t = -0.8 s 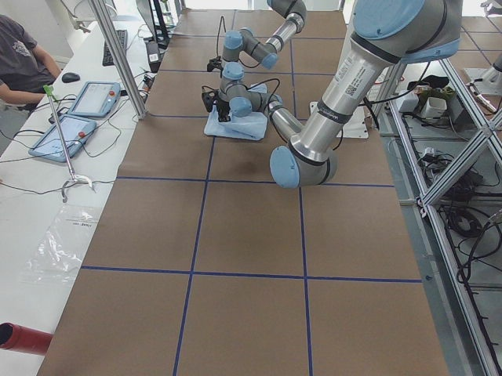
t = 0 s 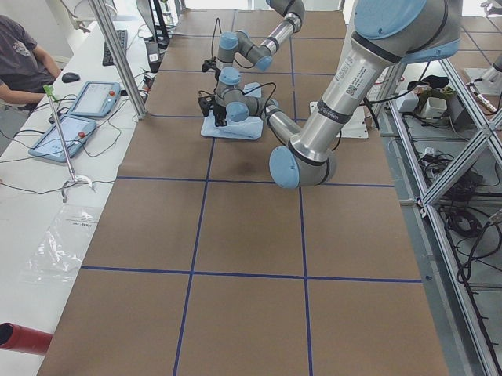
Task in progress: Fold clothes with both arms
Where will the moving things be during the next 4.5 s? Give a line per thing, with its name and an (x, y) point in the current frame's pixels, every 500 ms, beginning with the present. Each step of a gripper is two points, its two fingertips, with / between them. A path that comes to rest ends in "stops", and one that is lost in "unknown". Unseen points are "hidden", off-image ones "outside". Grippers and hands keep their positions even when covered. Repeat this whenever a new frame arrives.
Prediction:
robot's left gripper: (217, 126)/(217, 126) (214, 131)/(210, 120) (204, 148)/(203, 131) (198, 194)/(209, 177) (198, 270)/(213, 247) (204, 292)/(218, 267) (209, 289)/(221, 262) (224, 271)/(230, 243) (227, 273)/(233, 245) (227, 274)/(233, 246)
robot's right gripper: (219, 101)/(219, 101) (212, 97)/(216, 93) (205, 68)/(209, 60) (226, 37)/(225, 29) (248, 17)/(245, 11) (250, 11)/(248, 5) (253, 10)/(254, 4) (256, 7)/(258, 2) stops

